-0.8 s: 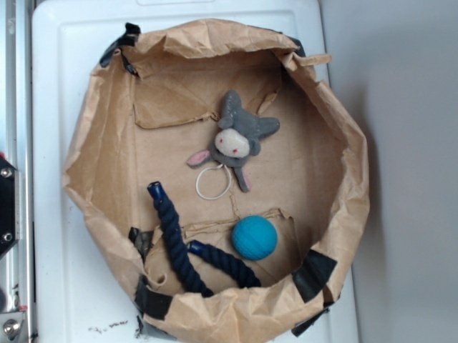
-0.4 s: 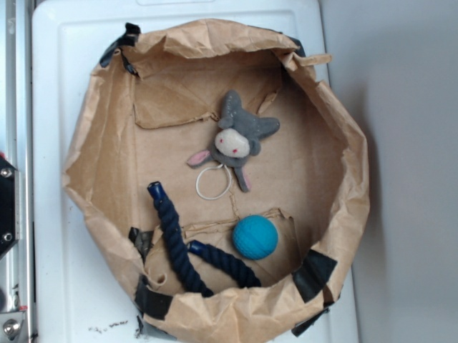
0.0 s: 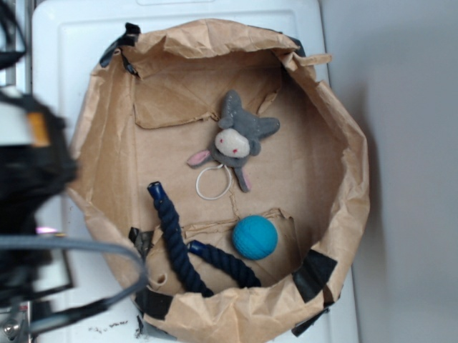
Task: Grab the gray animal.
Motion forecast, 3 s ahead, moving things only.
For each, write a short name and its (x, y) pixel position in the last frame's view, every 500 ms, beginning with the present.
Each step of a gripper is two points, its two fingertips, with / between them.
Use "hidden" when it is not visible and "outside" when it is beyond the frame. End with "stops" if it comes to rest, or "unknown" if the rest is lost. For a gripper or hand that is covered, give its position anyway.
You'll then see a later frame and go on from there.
black robot gripper: (29, 261)/(4, 171) (147, 238)/(113, 145) (220, 225)/(182, 129) (218, 225)/(179, 129) (256, 203)/(216, 109) (256, 196)/(219, 107) (256, 189)/(221, 106)

